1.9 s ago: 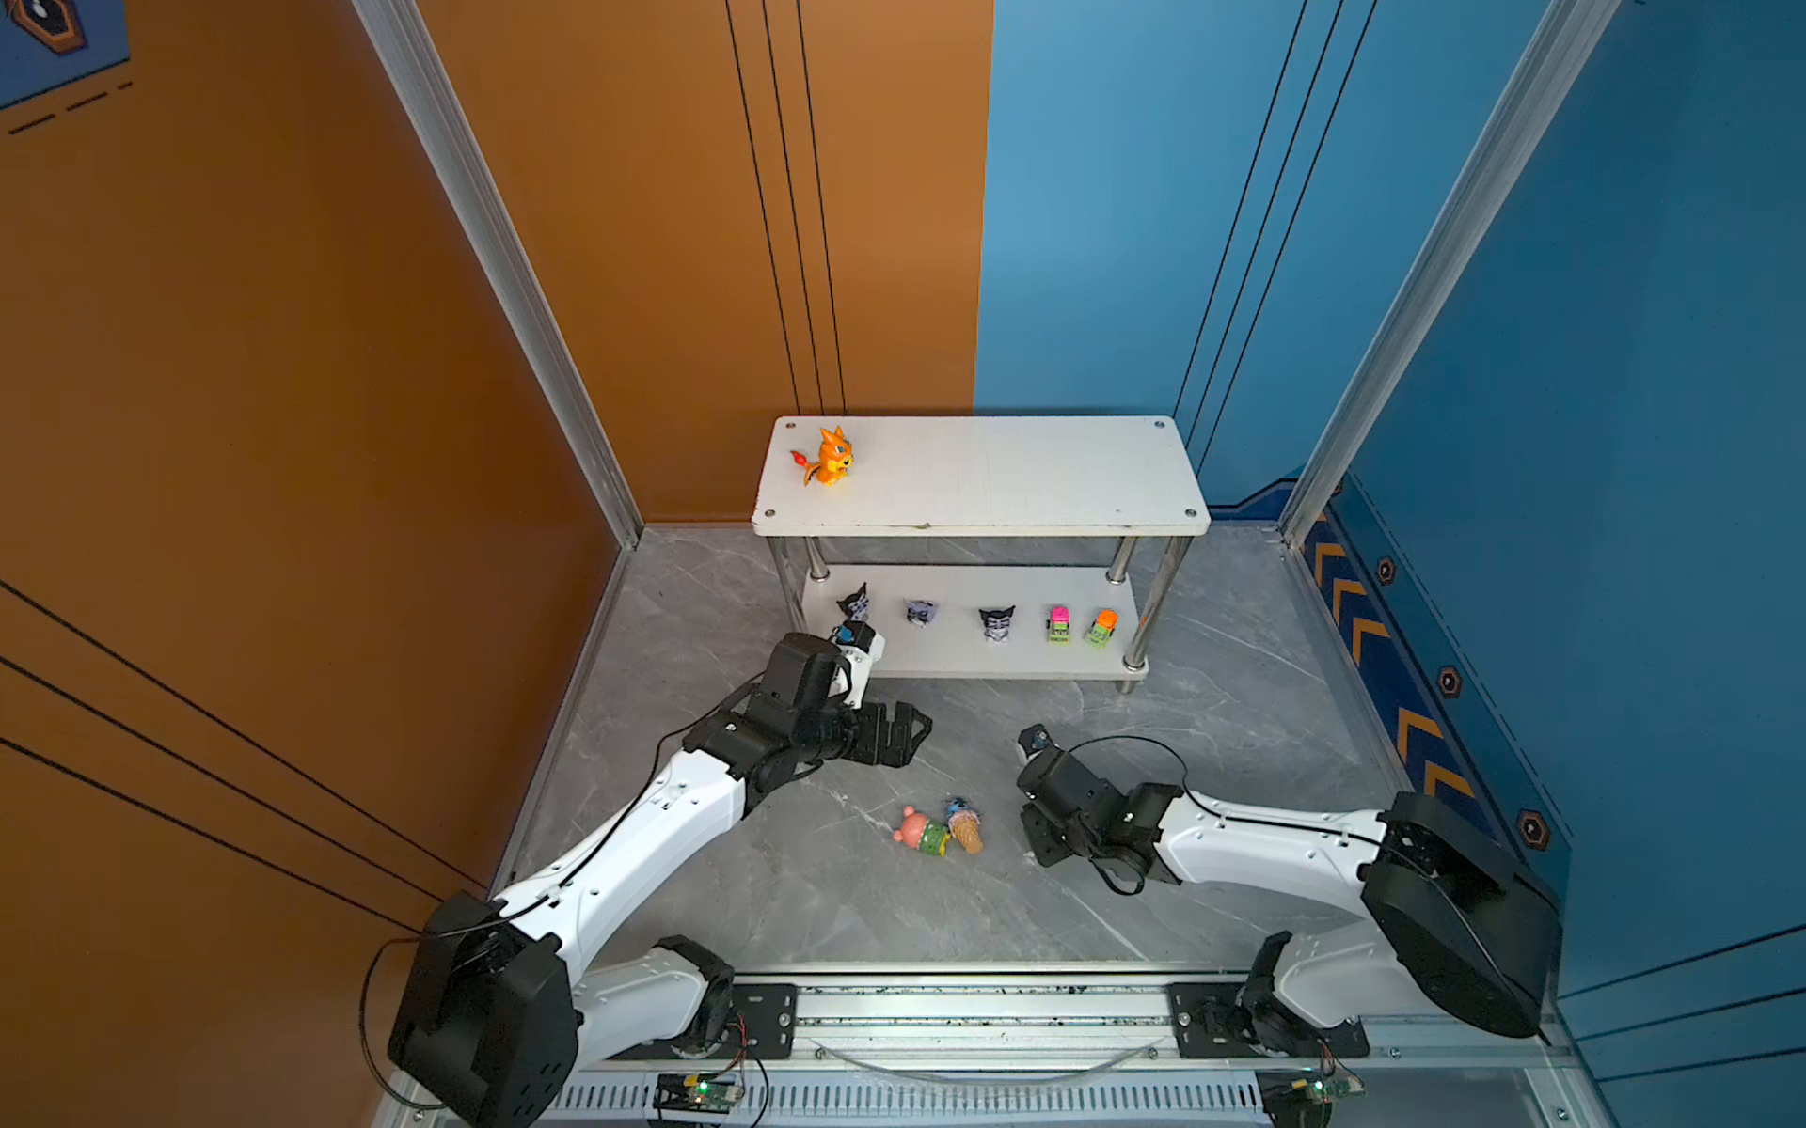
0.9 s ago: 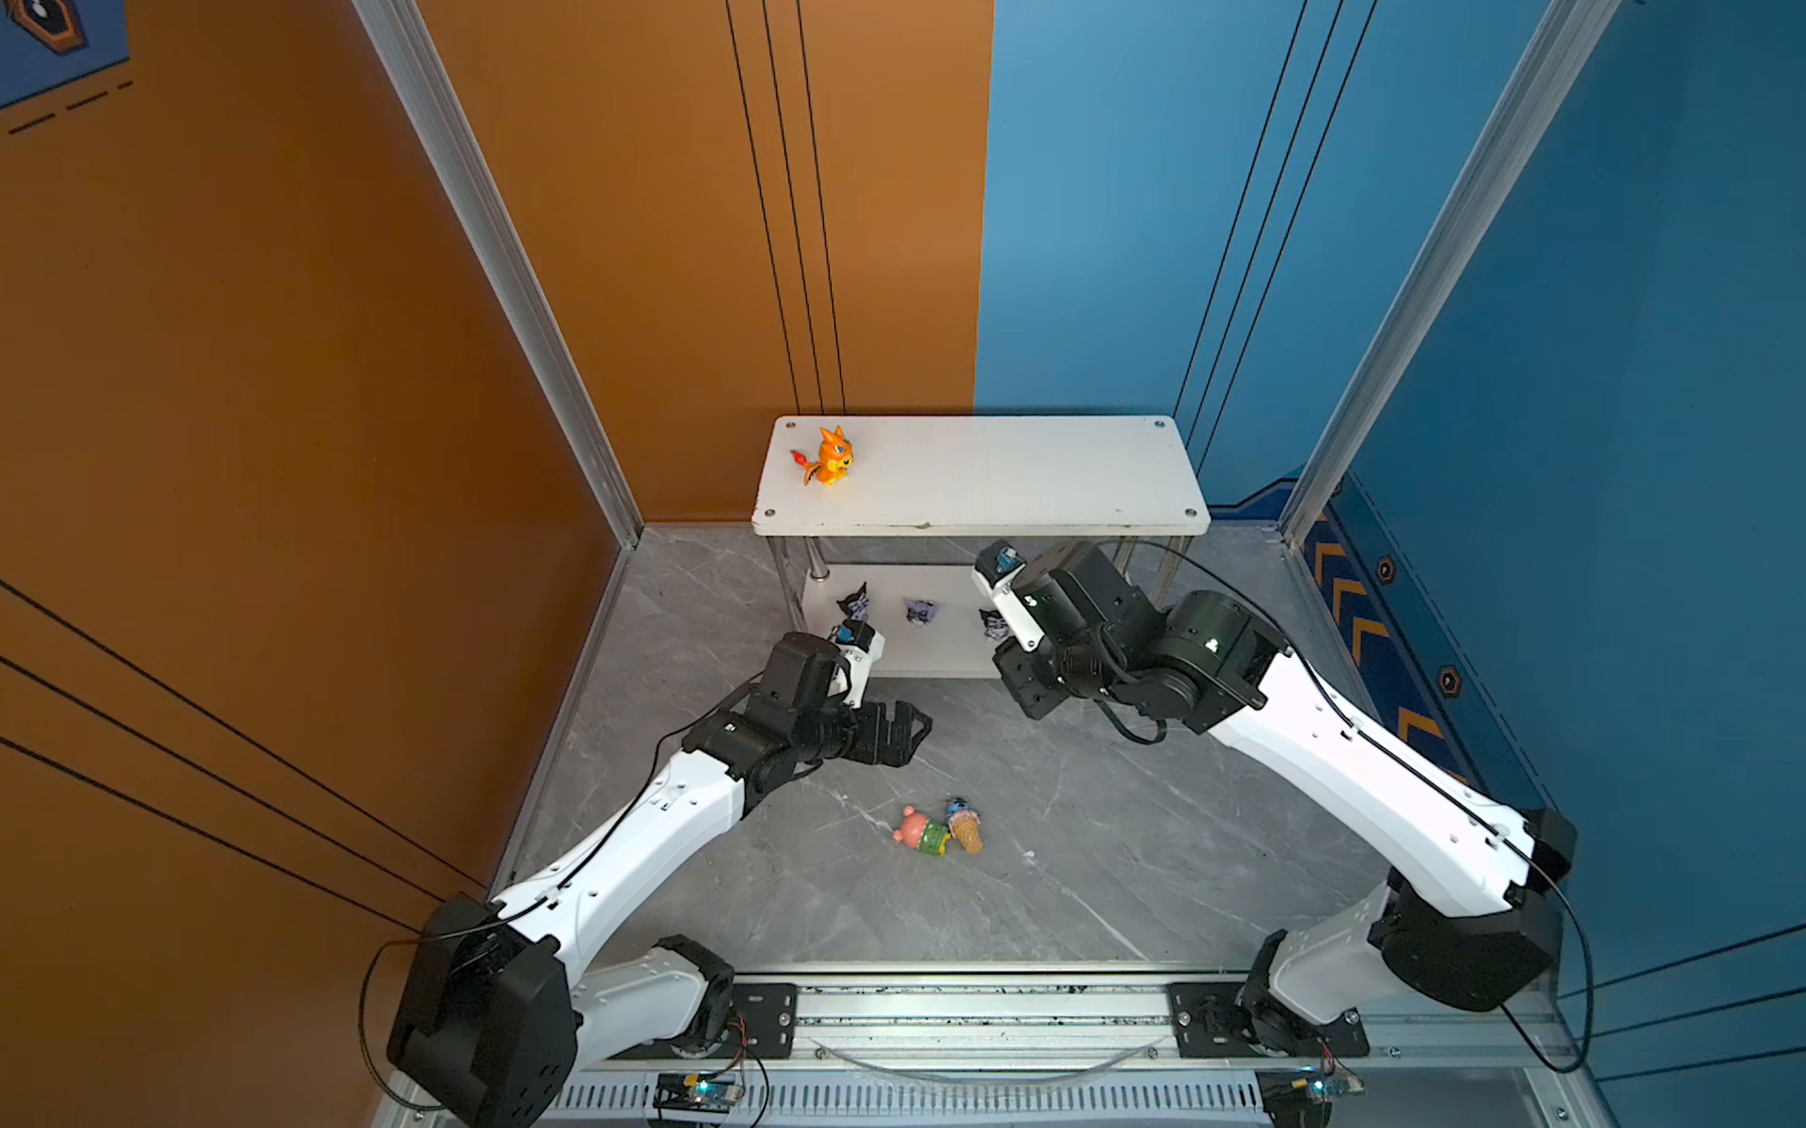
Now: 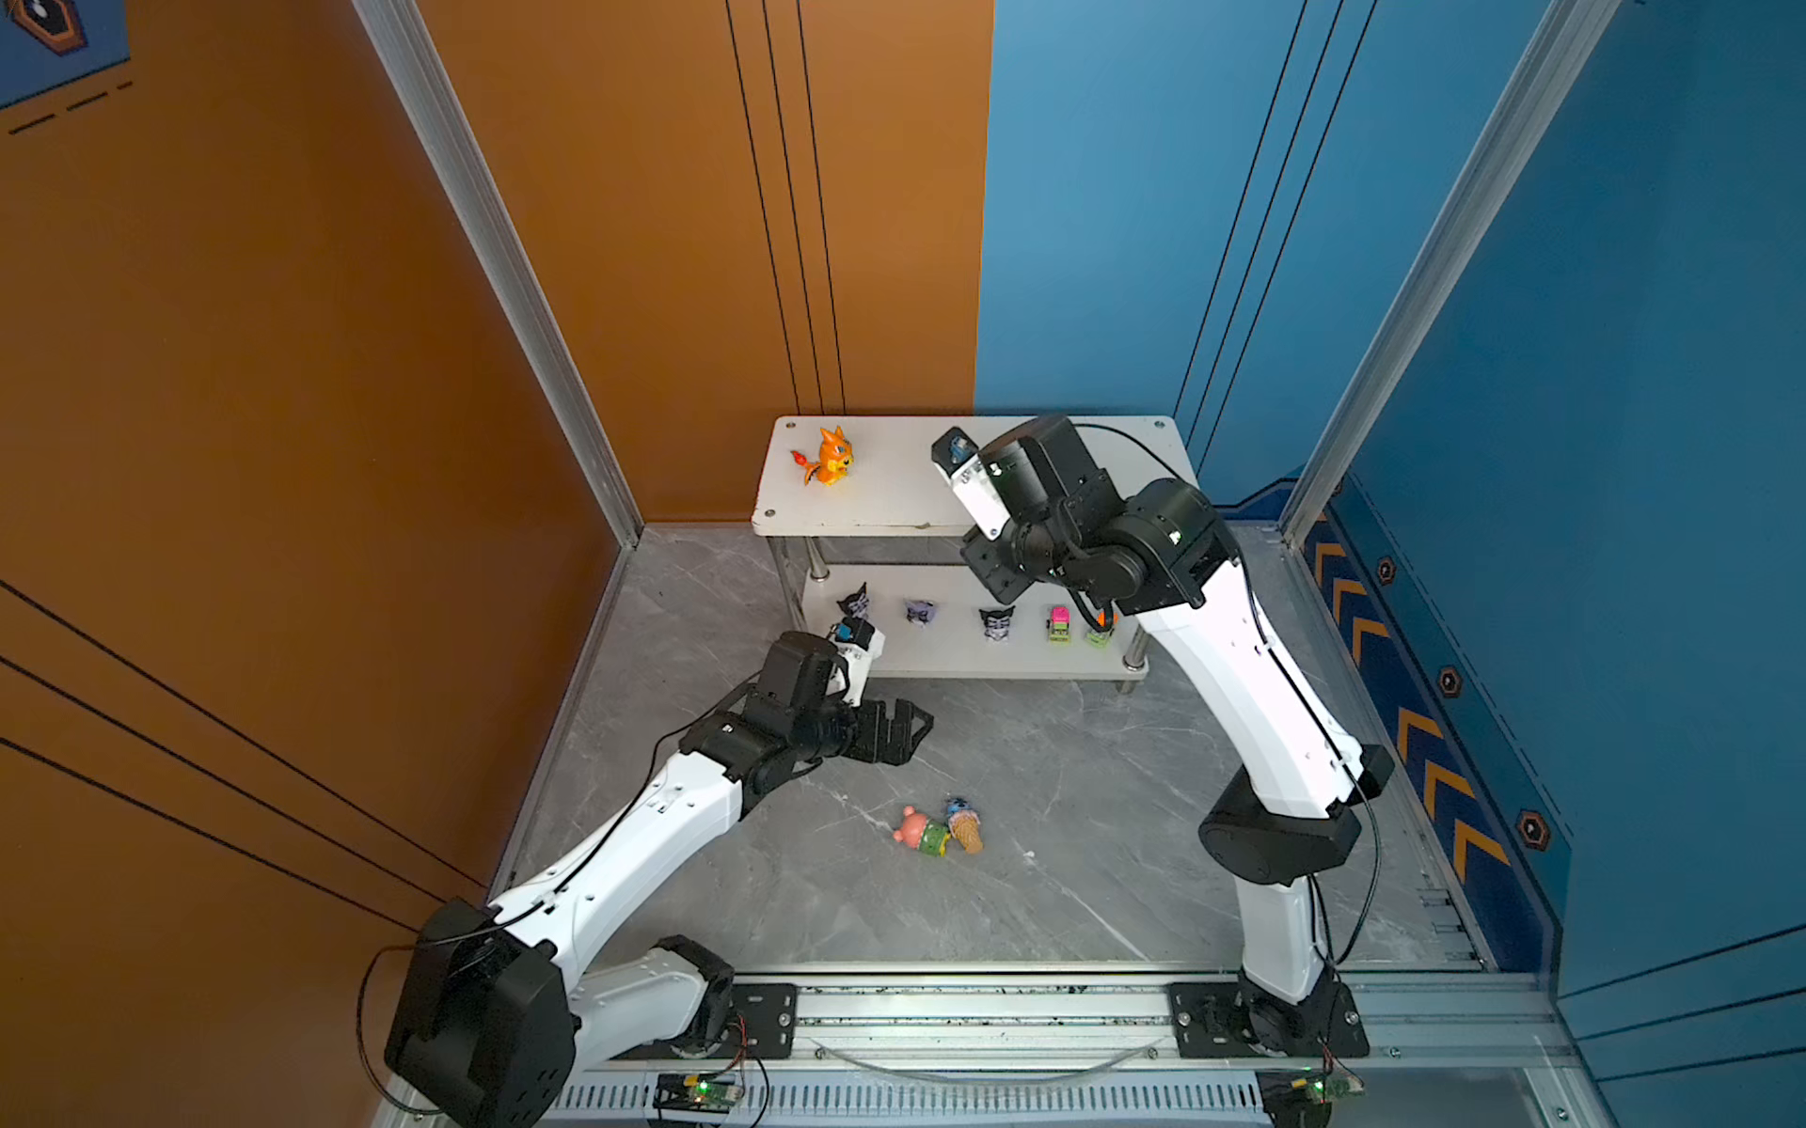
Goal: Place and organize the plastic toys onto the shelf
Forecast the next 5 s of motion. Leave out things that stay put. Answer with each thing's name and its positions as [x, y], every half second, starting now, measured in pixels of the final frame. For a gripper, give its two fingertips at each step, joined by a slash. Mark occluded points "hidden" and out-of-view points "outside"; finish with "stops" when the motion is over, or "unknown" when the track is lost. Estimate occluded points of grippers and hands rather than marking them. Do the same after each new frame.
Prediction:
robot's right gripper: [976, 543]/[996, 525] [962, 488]/[984, 472] [953, 482]/[973, 468] [919, 492]/[938, 476] [912, 483]/[931, 467] [909, 480]/[929, 464] [922, 474]/[950, 453] [905, 484]/[948, 452] [966, 439]/[1026, 399] [1017, 724]/[1060, 688] [971, 819]/[1016, 800]

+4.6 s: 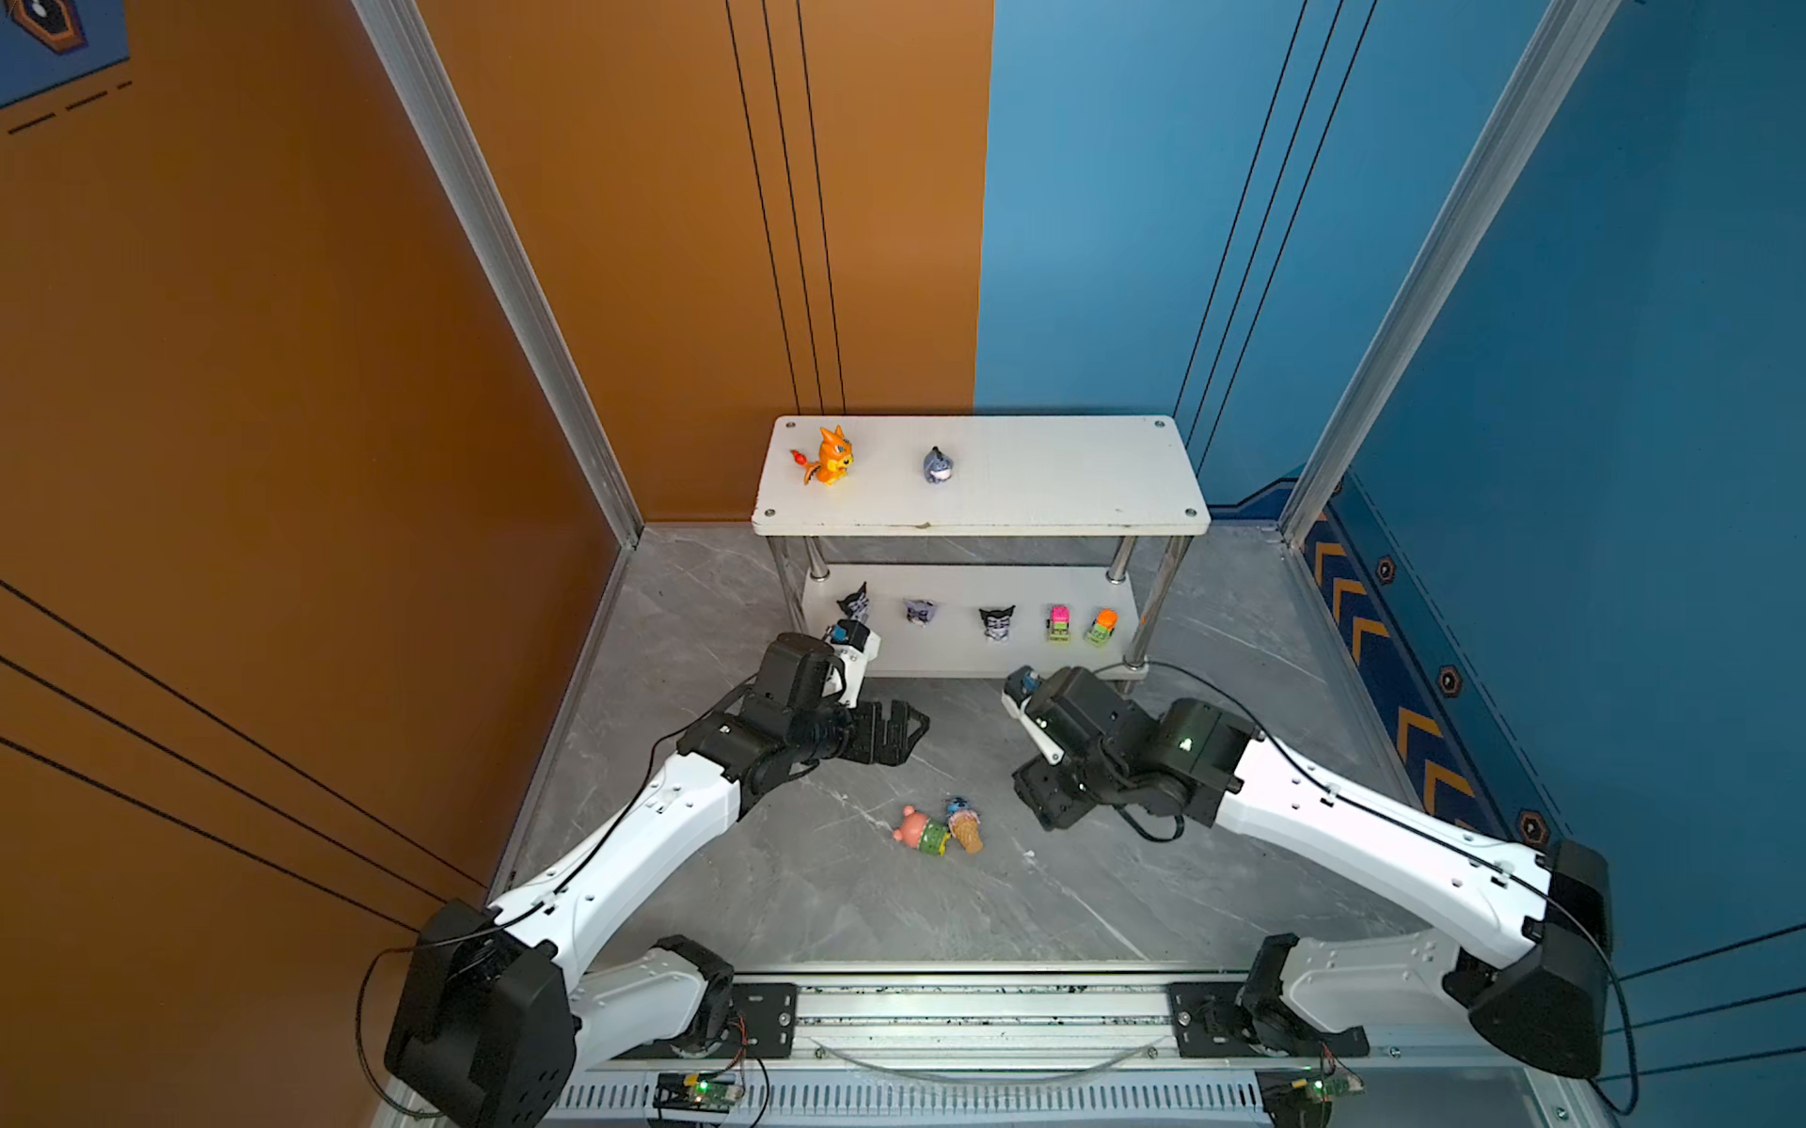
ice cream cone toy with blue figure: [962, 823] [962, 823] [963, 823] [972, 821] [992, 810] [1016, 781] [1016, 781] [1010, 778] [1025, 812] stops
robot's left gripper: [867, 714]/[927, 725] [857, 731]/[918, 742] [852, 735]/[914, 744] [851, 733]/[912, 743] [852, 733]/[914, 743] [909, 720]/[957, 736] [968, 719]/[1001, 749] [958, 720]/[990, 753] [942, 715]/[977, 745] [940, 716]/[976, 745] [922, 713]/[965, 737]
robot's right gripper: [1019, 792]/[1060, 762] [959, 823]/[1004, 806] [941, 817]/[979, 805] [950, 822]/[981, 813] [969, 818]/[993, 812] [1006, 777]/[1012, 769] [1006, 774]/[1006, 765] [999, 773]/[1007, 765] [1007, 820]/[1028, 817] [1030, 810]/[1073, 799] [1055, 783]/[1103, 769]

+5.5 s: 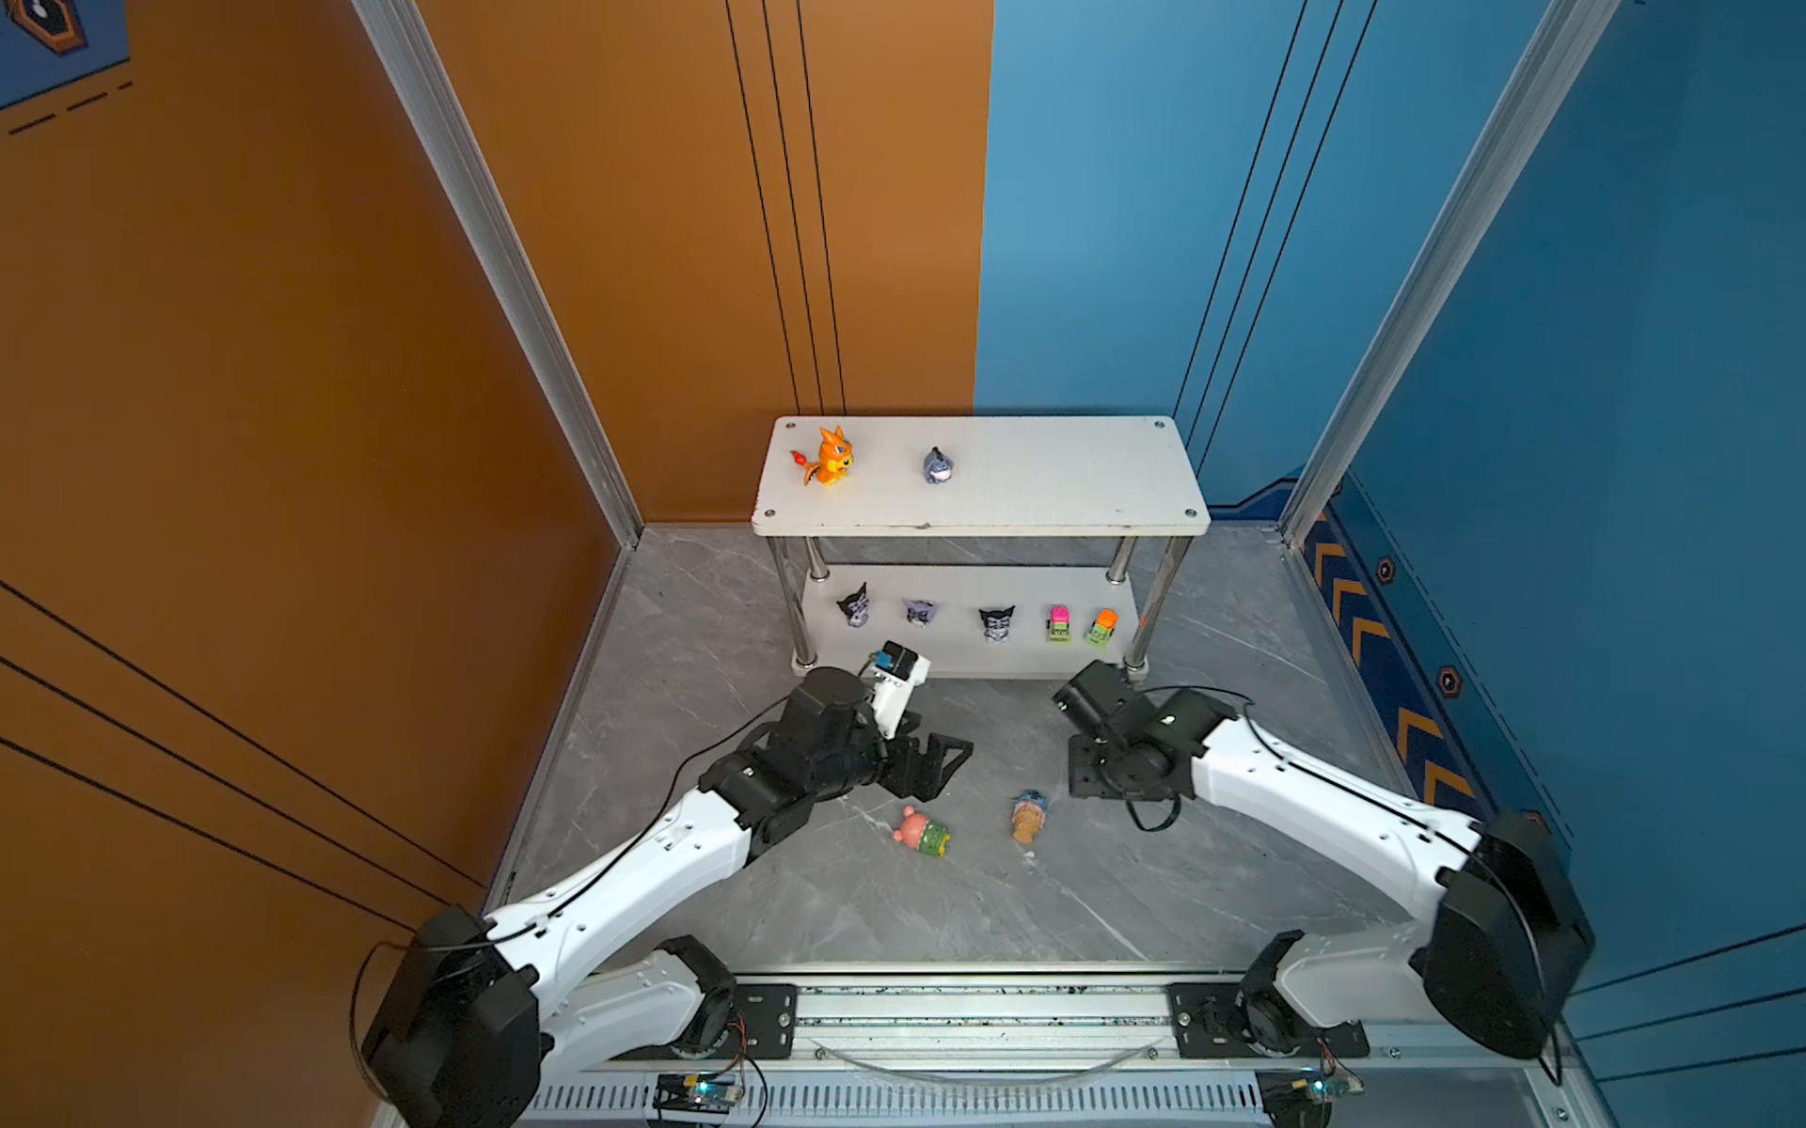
ice cream cone toy with blue figure: [1027, 818] [1027, 818] [1027, 818] [1023, 818] [1018, 800] [1012, 765] [1006, 734] [1013, 699] stops
robot's left gripper: [922, 721]/[972, 750] [1013, 765]/[1052, 800] [1012, 803]/[1049, 837] [1017, 808]/[1048, 837] [1019, 811]/[1038, 830] [1019, 768]/[1039, 781] [1015, 720]/[1032, 727] [1016, 691]/[1033, 698] stops
robot's right gripper: [1079, 774]/[1124, 776] [1163, 768]/[1205, 784] [1153, 764]/[1194, 779] [1149, 766]/[1189, 780] [1148, 766]/[1188, 781] [1105, 766]/[1142, 775] [1042, 761]/[1068, 745] [1004, 759]/[1034, 730] [998, 732]/[1029, 703] [993, 728]/[1019, 701] [993, 719]/[1009, 703]

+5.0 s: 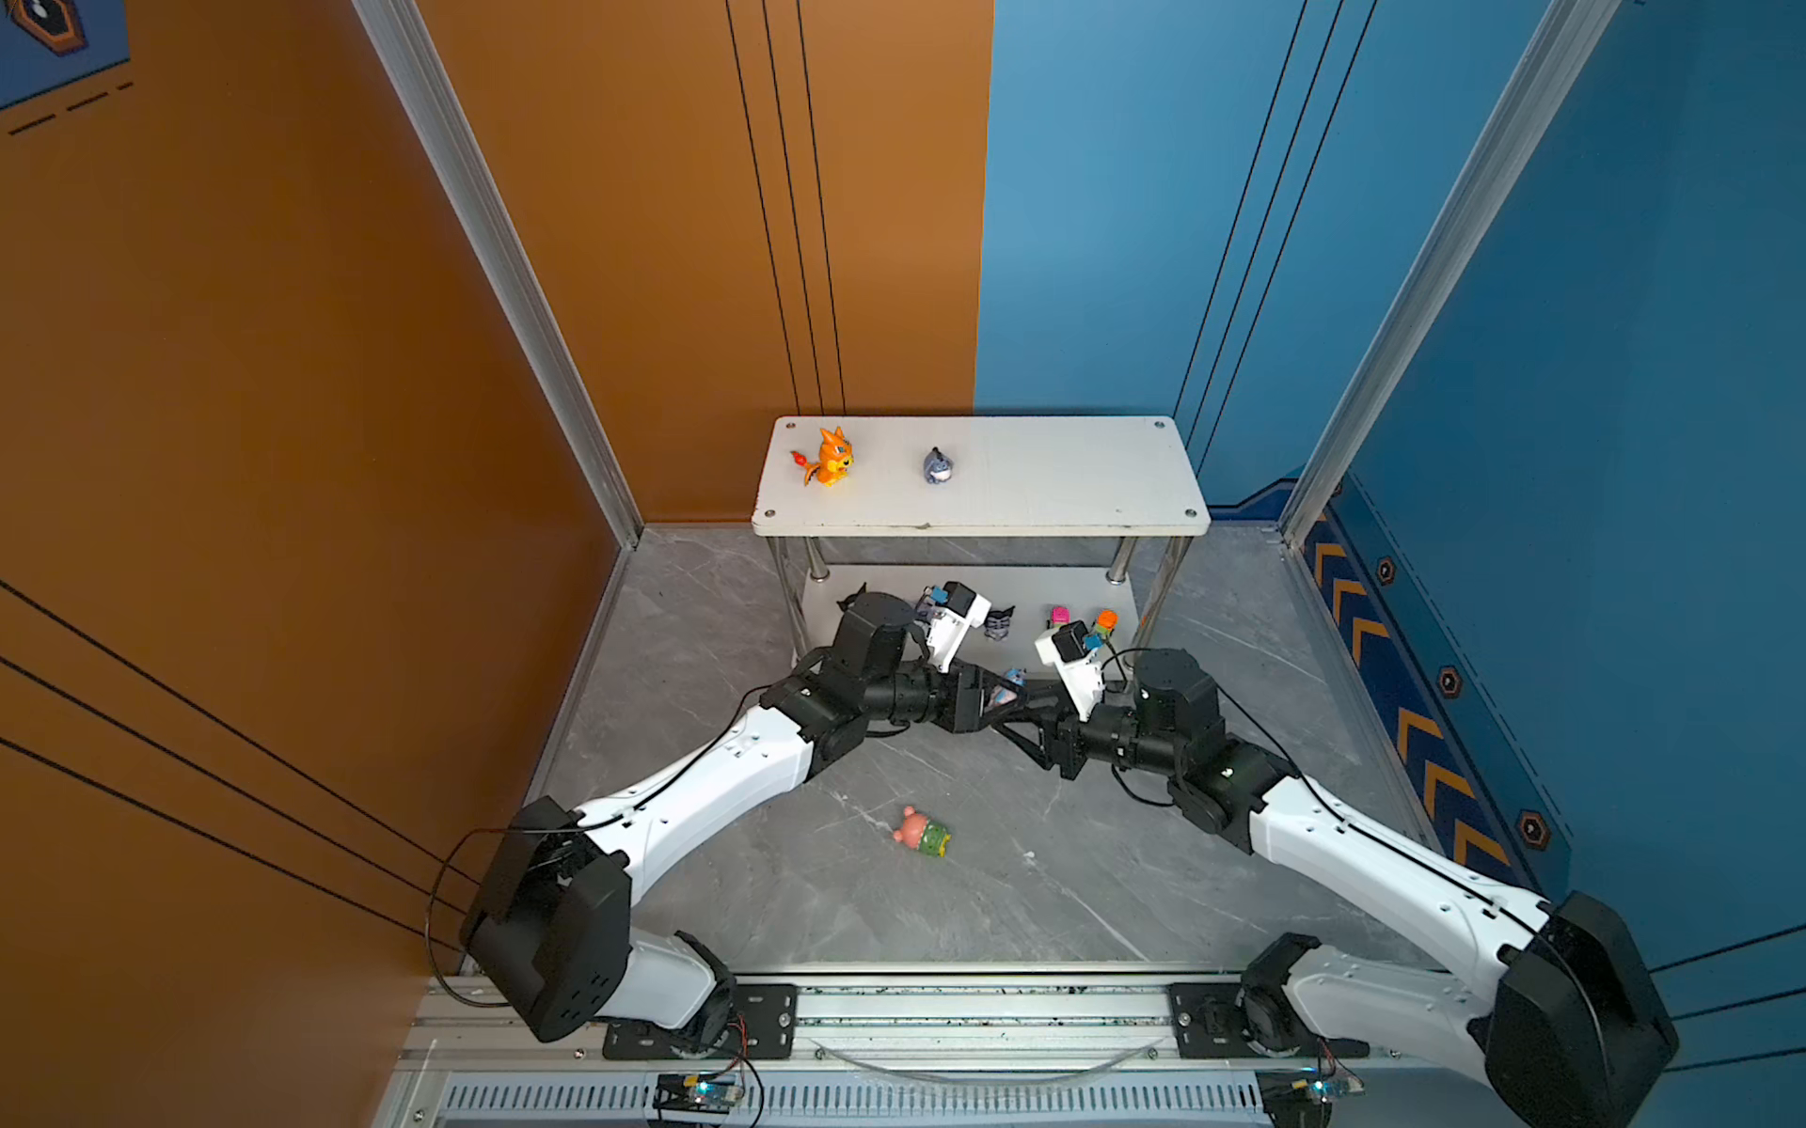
ice cream cone toy with blue figure: [1010, 699] [1010, 699] [1013, 688] [1015, 673] [1013, 668] [1027, 677] [1061, 682] [1048, 603] [1035, 523] [1021, 443] [1021, 440]
robot's left gripper: [1012, 693]/[1029, 699] [1012, 691]/[1029, 698] [1014, 682]/[1031, 688] [1017, 670]/[1034, 677] [1005, 670]/[1043, 685] [998, 674]/[1038, 688] [993, 673]/[1030, 690] [968, 671]/[1005, 689] [962, 685]/[999, 705] stops
robot's right gripper: [993, 719]/[1009, 703] [994, 719]/[1010, 702] [988, 709]/[1008, 690] [994, 691]/[1009, 679] [997, 691]/[1012, 680] [1010, 700]/[1025, 688] [1042, 707]/[1059, 694] [1057, 618]/[1078, 602] [1019, 512]/[1041, 499] [1009, 465]/[1031, 454] [1008, 464]/[1029, 453]

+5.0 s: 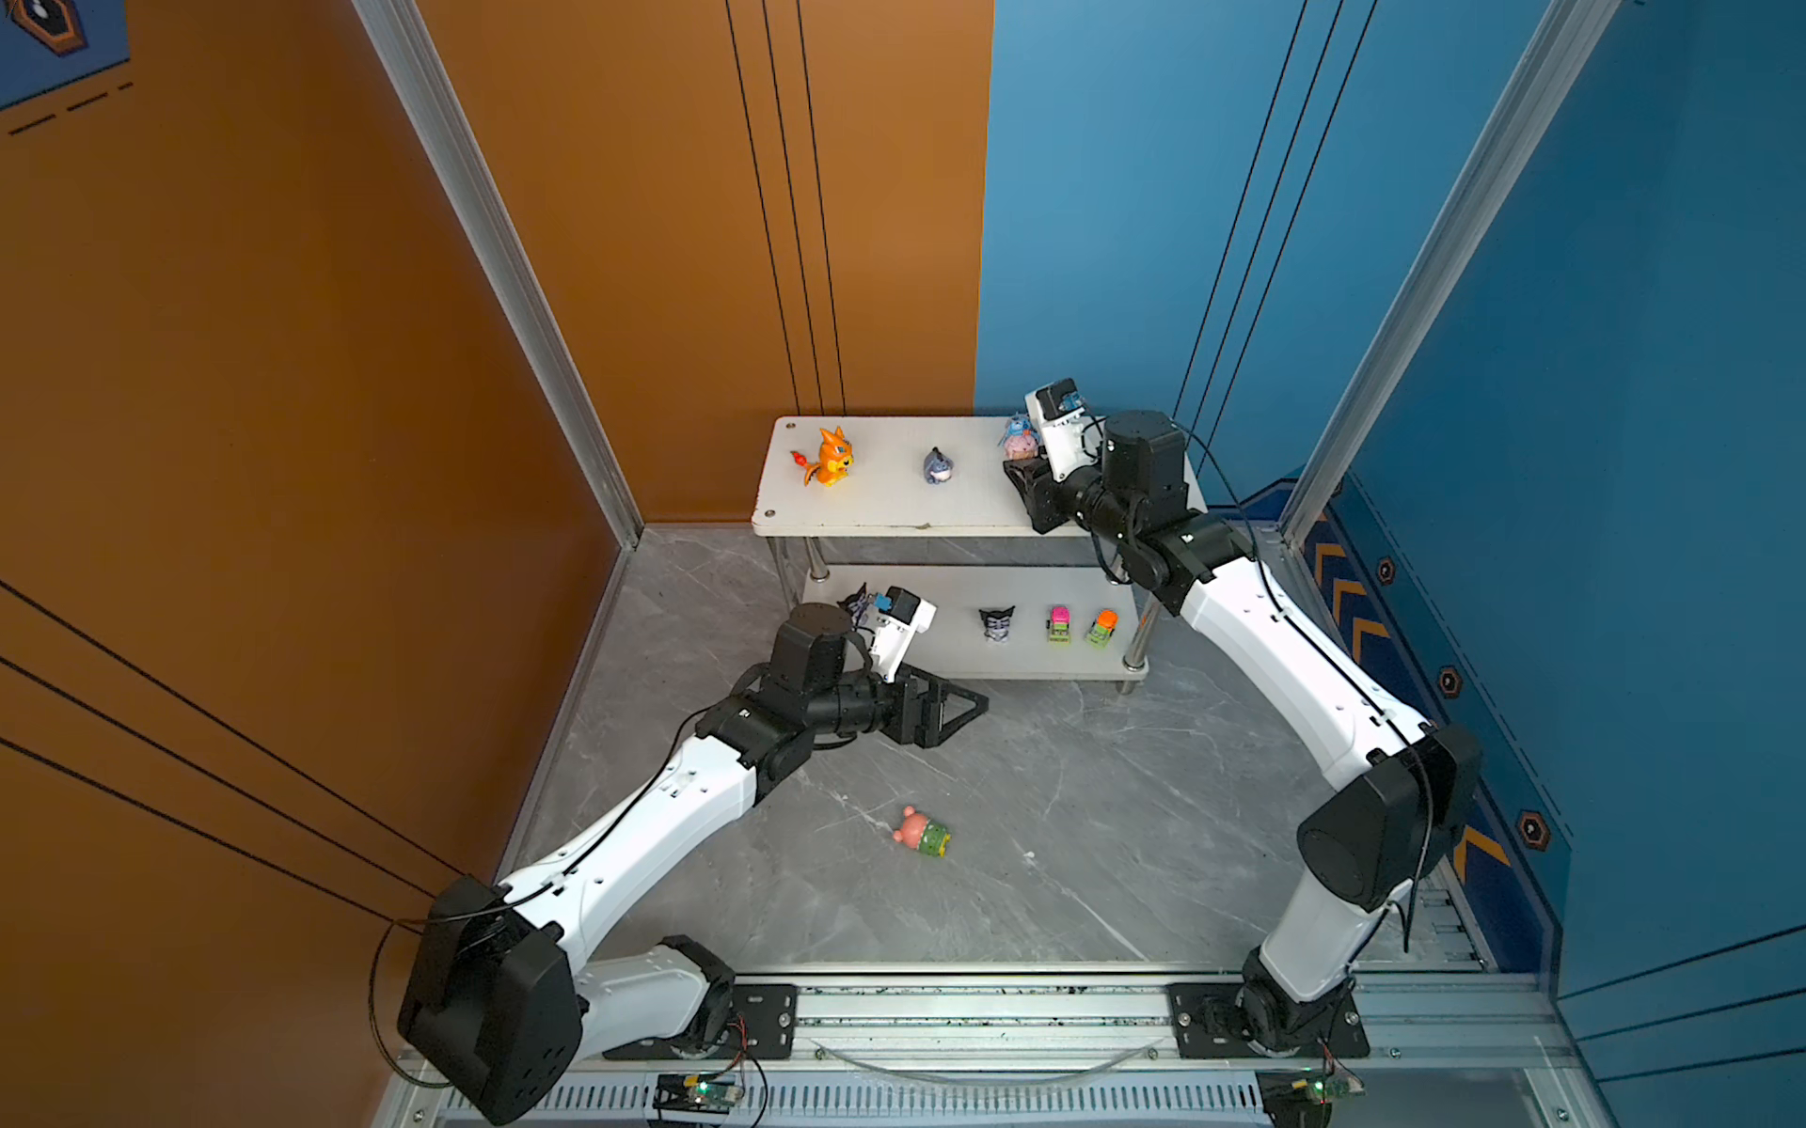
ice cream cone toy with blue figure: [1021, 440] [1027, 448] [1032, 455] [1022, 464] [976, 468] [976, 468] [976, 468] [976, 469] [976, 470] [1027, 491] [1078, 654]
robot's right gripper: [1008, 464]/[1029, 453] [1016, 474]/[1037, 463] [1023, 482]/[1047, 470] [1026, 490]/[1053, 477] [1034, 497]/[1058, 486] [1014, 446]/[1051, 436] [994, 451]/[1024, 469] [973, 433]/[997, 457] [973, 439]/[987, 453] [1029, 443]/[1039, 452] [1114, 597]/[1122, 604]

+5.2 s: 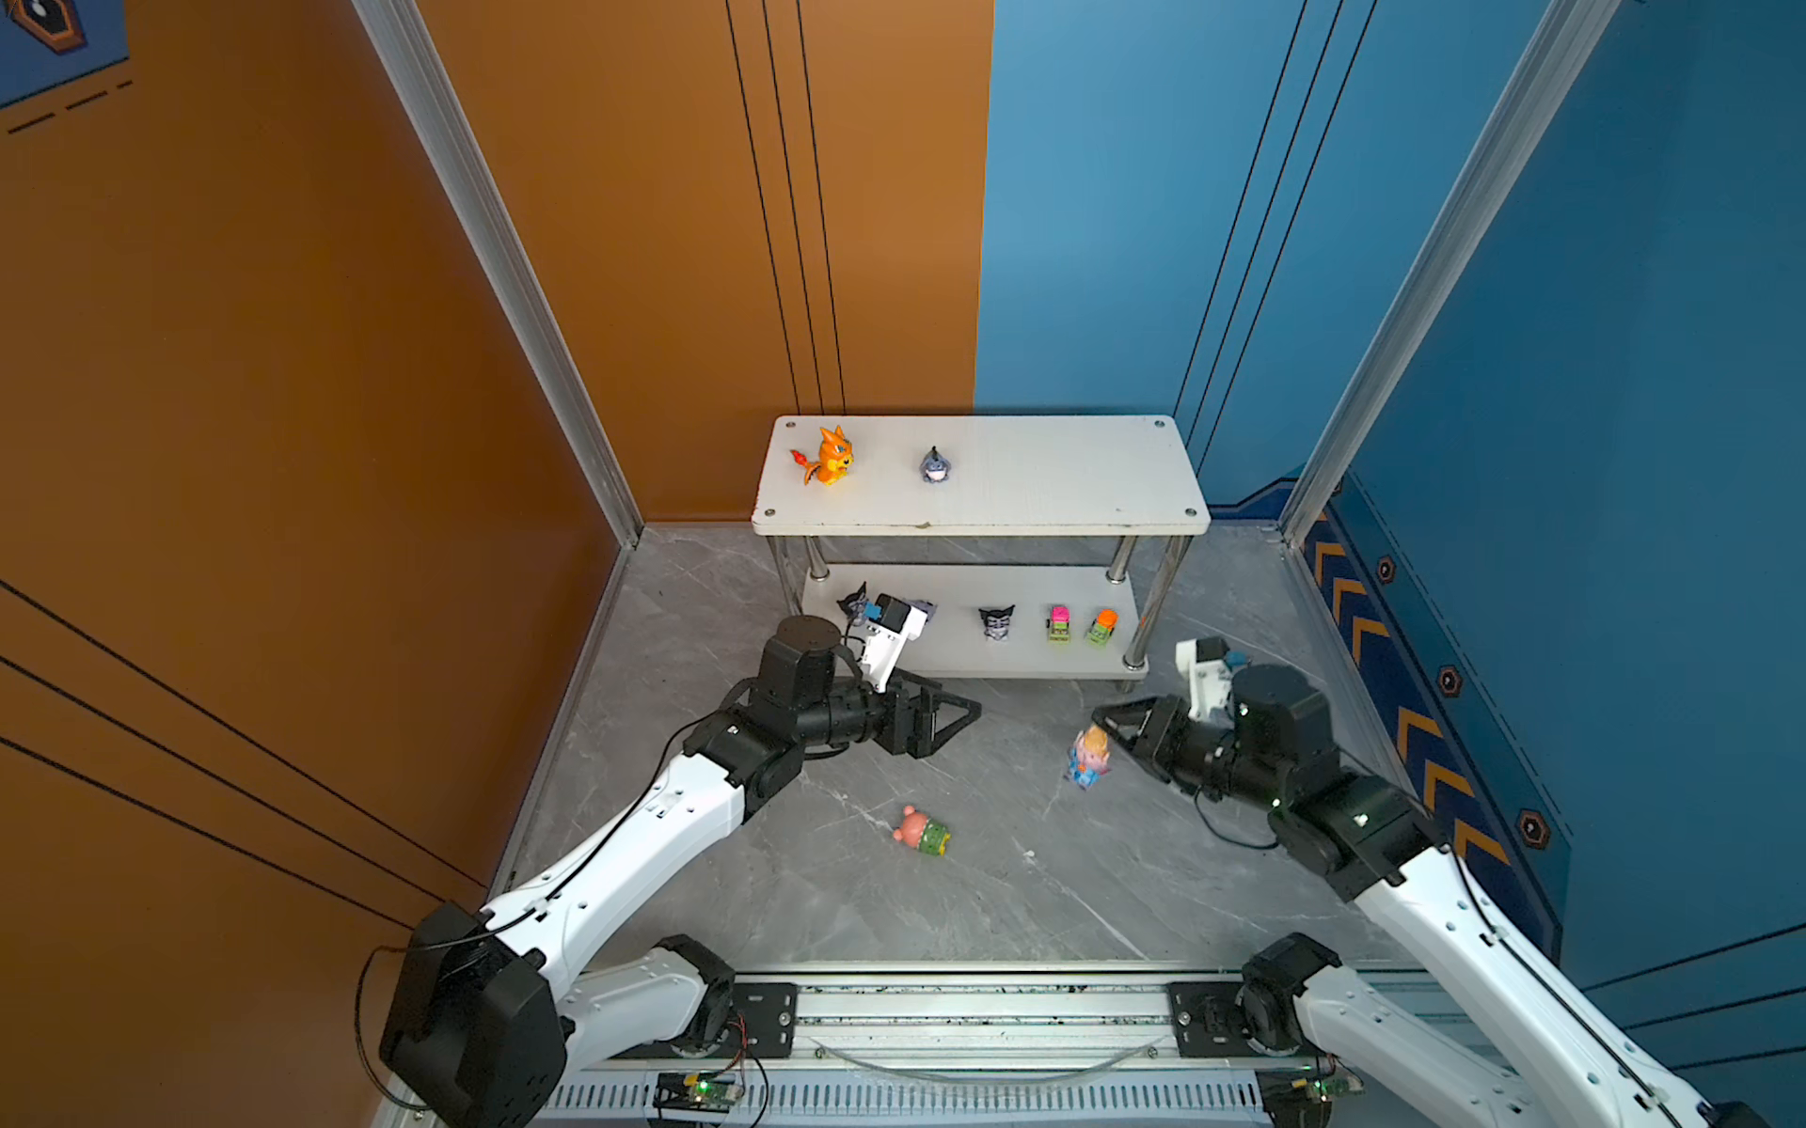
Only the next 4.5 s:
ice cream cone toy with blue figure: [1089, 753] [1067, 821] [1075, 830] [1083, 839] stops
robot's left gripper: [942, 691]/[980, 713] [936, 683]/[975, 704] [938, 684]/[976, 704] [937, 687]/[976, 708] [936, 692]/[975, 712] [884, 692]/[928, 701] [789, 742]/[836, 731] stops
robot's right gripper: [1093, 718]/[1101, 726] [1082, 792]/[1090, 801] [1108, 800]/[1113, 811] [1107, 818]/[1119, 840] [1136, 752]/[1172, 788] [1005, 755]/[1051, 706] [1069, 841]/[1082, 775] [1071, 865]/[1081, 798] [1086, 883]/[1098, 817] [1083, 881]/[1097, 818]

